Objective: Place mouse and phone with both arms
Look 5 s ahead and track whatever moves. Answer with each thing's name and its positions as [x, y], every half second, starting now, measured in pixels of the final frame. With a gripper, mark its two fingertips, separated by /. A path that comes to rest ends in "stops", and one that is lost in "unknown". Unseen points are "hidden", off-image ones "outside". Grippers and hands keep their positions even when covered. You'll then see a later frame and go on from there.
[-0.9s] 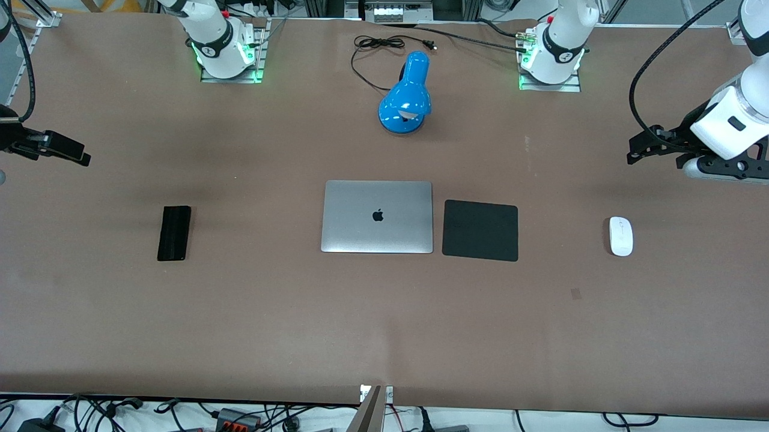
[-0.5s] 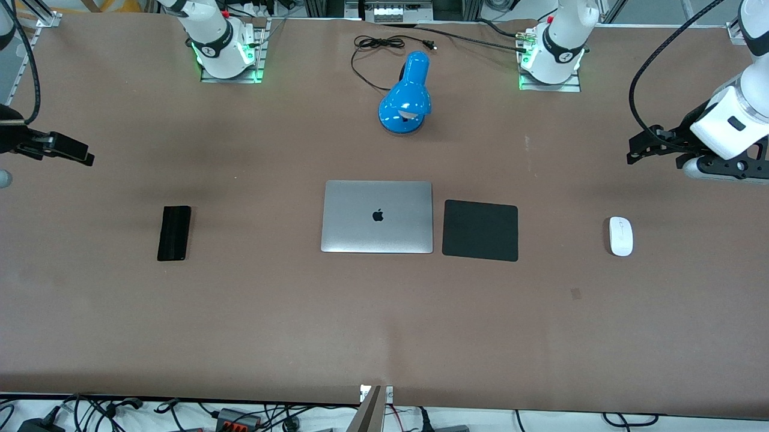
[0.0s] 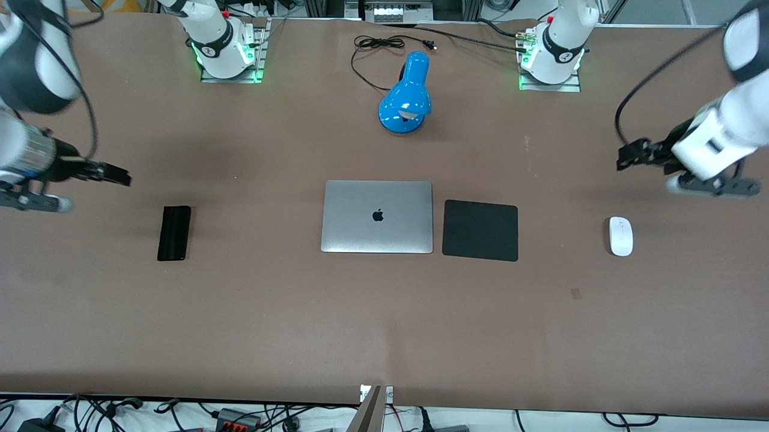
black phone: [174, 233] [174, 233] [174, 233] [174, 233] [174, 233] [173, 234] [189, 236] [231, 233] [277, 228] [287, 228] [286, 228]
white mouse: [620, 236] [620, 236] [620, 236] [620, 236] [623, 235] [632, 225] [568, 220] hidden hidden [488, 234] [488, 234]
robot's left gripper: [618, 168]/[661, 171] [611, 228]/[648, 230] [613, 246]/[647, 250] [603, 240]/[632, 243] [610, 240]/[631, 243] [625, 228]/[648, 232] [559, 219]/[583, 221] [486, 232]/[507, 234] [477, 238]/[498, 238] [487, 240]/[521, 238] [517, 226]/[556, 225]
robot's right gripper: [91, 178]/[129, 183] [143, 211]/[175, 211] [150, 226]/[181, 224] [153, 228]/[183, 228] [155, 228]/[186, 228] [162, 228]/[187, 227] [171, 231]/[196, 228] [217, 227]/[242, 224] [272, 221]/[296, 220] [275, 220]/[299, 221] [245, 230]/[276, 234]

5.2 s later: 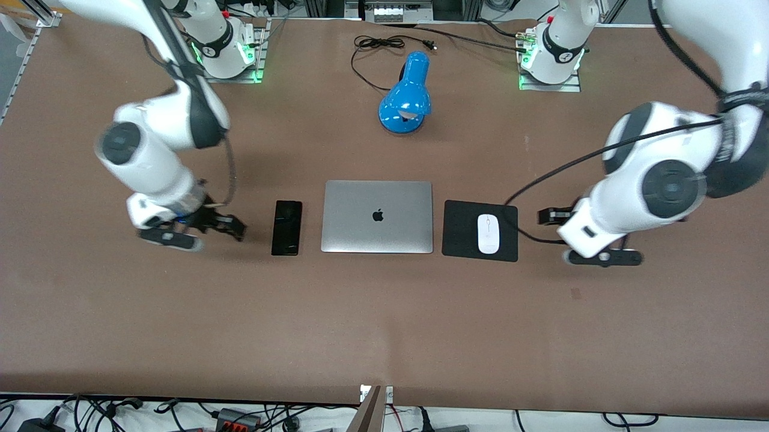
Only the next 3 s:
robot's left gripper: [545, 221]/[586, 221] [610, 193]/[655, 195] [677, 156]/[727, 158] [666, 158]/[716, 160] stops
robot's right gripper: [208, 231]/[241, 238] [67, 197]/[109, 207] [12, 168]/[58, 178] [28, 158]/[75, 163] [29, 152]/[77, 157] stops

